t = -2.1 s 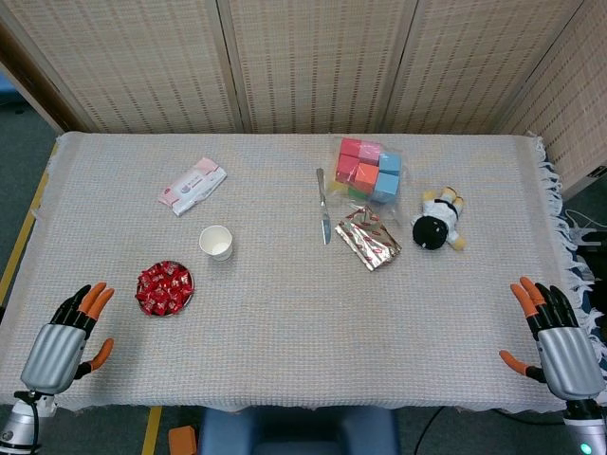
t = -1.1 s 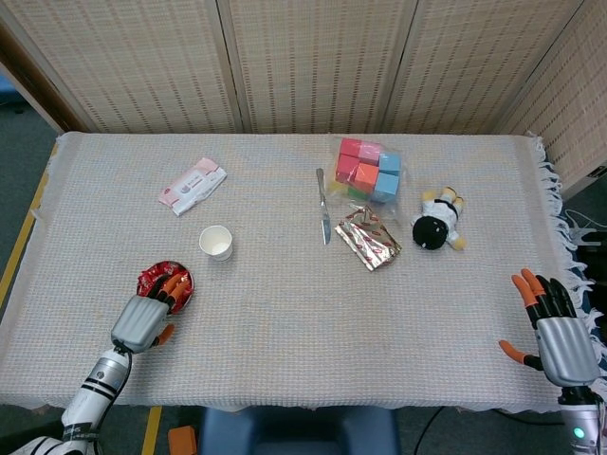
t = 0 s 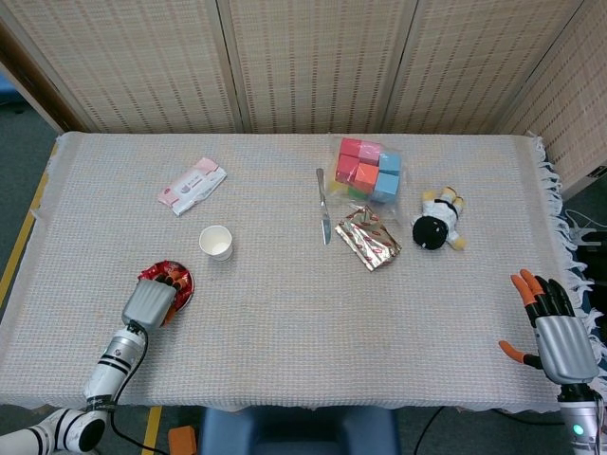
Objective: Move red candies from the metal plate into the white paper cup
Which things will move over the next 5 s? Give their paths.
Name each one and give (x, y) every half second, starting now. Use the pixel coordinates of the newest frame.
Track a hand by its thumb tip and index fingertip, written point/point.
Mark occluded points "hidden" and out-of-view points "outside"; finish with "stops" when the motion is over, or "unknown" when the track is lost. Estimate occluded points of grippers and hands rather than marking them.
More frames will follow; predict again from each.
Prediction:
left hand: (175, 308)/(185, 282) (175, 308)/(182, 286) (175, 306)/(179, 289) (175, 301)/(177, 288) (186, 279)/(188, 269) (209, 249)/(212, 239) (227, 240)/(230, 230) (230, 241)/(237, 227) (206, 267)/(219, 236) (166, 305)/(177, 266) (152, 316)/(165, 278)
right hand: (500, 341)/(512, 276) (501, 342)/(513, 276) (502, 343)/(514, 277) (502, 344)/(514, 278) (502, 343)/(515, 276) (505, 341)/(517, 275) (509, 339)/(524, 274) (510, 339)/(525, 273) (507, 341)/(521, 275) (503, 345)/(515, 278) (501, 346)/(512, 280)

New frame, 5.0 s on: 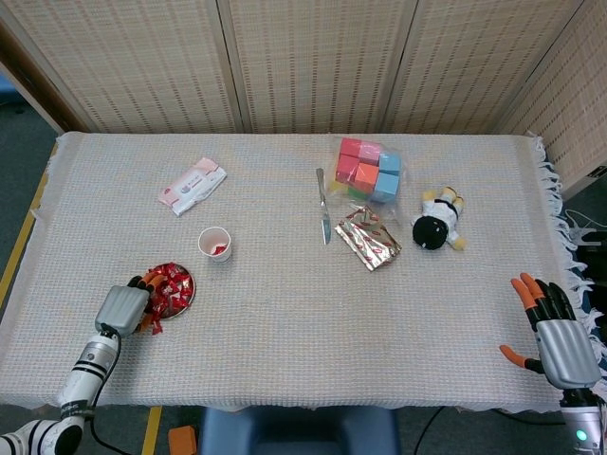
red wrapped candy: (171, 289) (169, 291) (168, 297) (167, 300) (165, 298) (171, 286) (205, 248) (227, 236) (230, 241) stops
left hand: (152, 316)/(165, 278) (155, 313)/(164, 284) (156, 312)/(159, 294) (156, 311)/(161, 296) (156, 307)/(159, 295) (162, 293)/(168, 279) (196, 256)/(200, 243) (215, 243)/(221, 232) (221, 247)/(226, 236) (218, 249)/(223, 238) (216, 250)/(221, 237)

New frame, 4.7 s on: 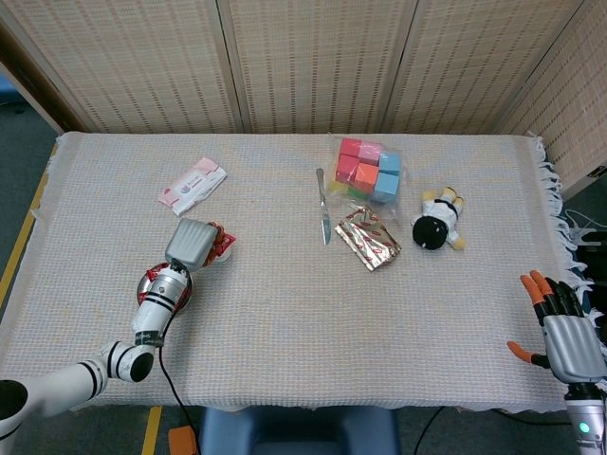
red wrapped candy: hidden hidden (175, 302) (175, 302) (175, 302) (175, 302) (175, 302) (175, 302) (175, 301) (179, 296) (187, 305)
left hand: (216, 250)/(221, 238) (216, 249)/(221, 236) (215, 248)/(223, 232) (217, 247)/(231, 220) (217, 251)/(232, 221) (162, 314)/(172, 280) (147, 335)/(149, 290) (146, 338)/(149, 295) (150, 343)/(155, 300) (164, 346)/(173, 308) (159, 340)/(166, 318)
right hand: (508, 342)/(522, 276) (508, 342)/(521, 276) (508, 342)/(521, 277) (508, 342)/(521, 277) (506, 343)/(519, 277) (501, 347)/(510, 281) stops

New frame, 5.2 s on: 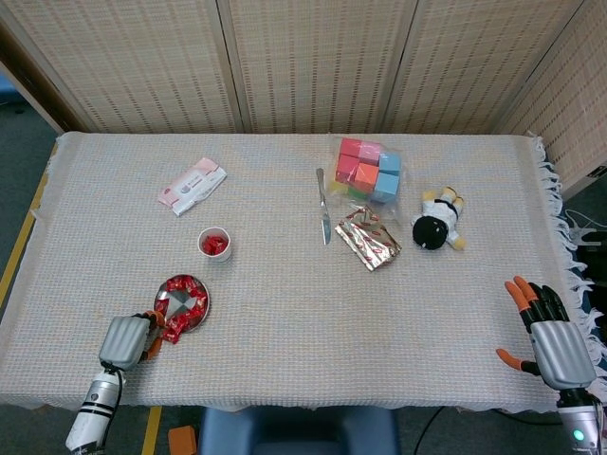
metal plate: (182, 303) (184, 306) (187, 305) (194, 300) stops
red wrapped candy: hidden hidden hidden hidden (141, 327) (140, 326) (136, 328) (146, 312) (196, 257) hidden hidden
red wrapped candy: (194, 313) (197, 317) (200, 315) (207, 310) stops
left hand: (159, 338)/(163, 322) (160, 338)/(164, 322) (166, 335)/(169, 319) (173, 328)/(176, 310) (147, 331)/(151, 313) (143, 334)/(147, 317) (141, 331)/(141, 322) (152, 314)/(151, 305) (204, 258)/(204, 249) (220, 240)/(221, 229) (224, 239)/(232, 214)

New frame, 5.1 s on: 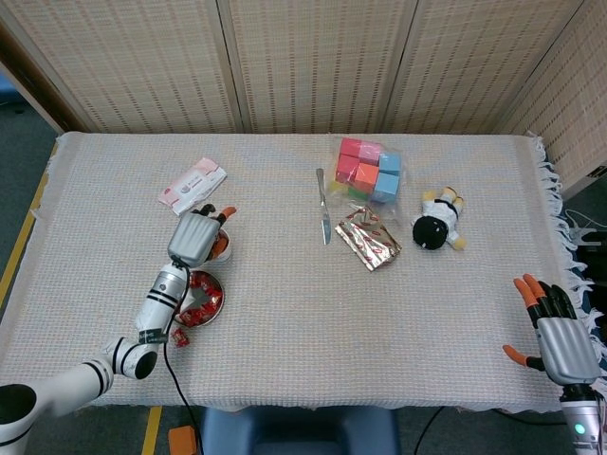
left hand: (226, 239)/(235, 209) (222, 242)/(233, 201) (201, 286)/(213, 245) (186, 334)/(200, 302) (183, 349)/(197, 327) (180, 351)/(191, 333) (177, 349)/(186, 331) (175, 336)/(181, 324) (185, 293)/(188, 282) (215, 240)/(218, 230) (226, 241)/(232, 227)
right hand: (504, 346)/(515, 280) (503, 345)/(516, 279) (496, 350)/(506, 283) (491, 357)/(497, 289) (489, 360)/(494, 292) (488, 360)/(493, 293) (488, 359)/(493, 292) (489, 359)/(494, 292) (492, 356)/(498, 289) (501, 350)/(511, 282) (500, 351)/(509, 283)

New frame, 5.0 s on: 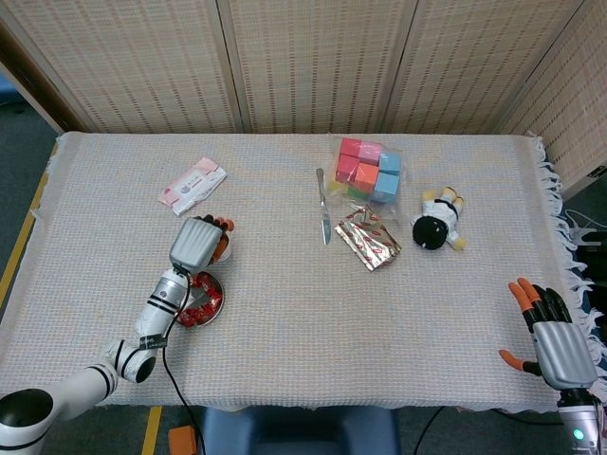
red wrapped candy: (209, 308) (209, 308) (209, 308) (209, 308) (209, 308) (206, 309) (203, 309) (201, 307) (197, 302) (200, 289) (206, 274)
left hand: (226, 241)/(232, 227) (205, 267)/(216, 240) (175, 315)/(185, 281) (185, 322)/(195, 291) (200, 321)/(212, 294) (202, 318)/(213, 297) (199, 315)/(206, 299) (197, 312)/(200, 299) (193, 304)/(196, 293) (194, 286)/(197, 276) (200, 271)/(202, 260)
right hand: (500, 351)/(509, 283) (494, 353)/(502, 286) (489, 357)/(495, 290) (488, 360)/(493, 292) (490, 359)/(495, 291) stops

